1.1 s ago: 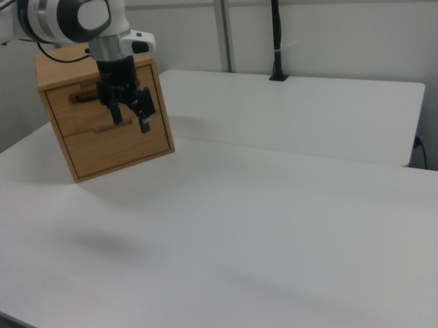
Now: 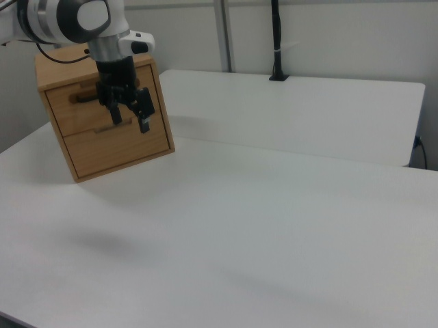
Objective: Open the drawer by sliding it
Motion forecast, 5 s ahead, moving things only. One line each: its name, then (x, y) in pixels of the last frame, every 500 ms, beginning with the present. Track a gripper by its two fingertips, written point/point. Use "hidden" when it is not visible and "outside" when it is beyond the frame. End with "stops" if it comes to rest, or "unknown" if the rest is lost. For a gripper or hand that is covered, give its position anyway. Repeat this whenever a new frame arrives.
gripper: (145, 132)/(120, 124) (145, 134)/(120, 126) (144, 135)/(121, 126) (140, 131)/(127, 116) (126, 115)/(117, 91) (122, 115)/(113, 90) (118, 113)/(108, 89) (114, 113)/(105, 92) (115, 98)/(112, 93) (112, 99)/(109, 94) (108, 100)/(106, 94)

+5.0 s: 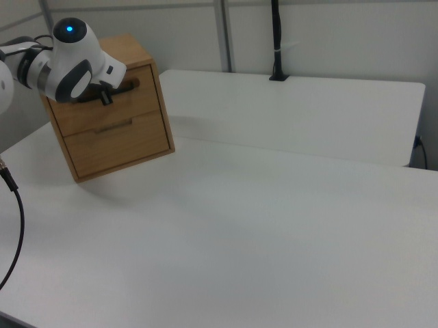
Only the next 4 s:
wooden drawer with black handle: (104, 100) (105, 103) (107, 105) (109, 110) (111, 113) stops
gripper: (109, 100)/(106, 94) (108, 100)/(107, 96) (110, 105)/(109, 101) (114, 115)/(112, 110) (118, 122)/(117, 117) (116, 124)/(113, 107) (123, 122)/(117, 95) (133, 140)/(115, 125) (149, 137)/(122, 137)

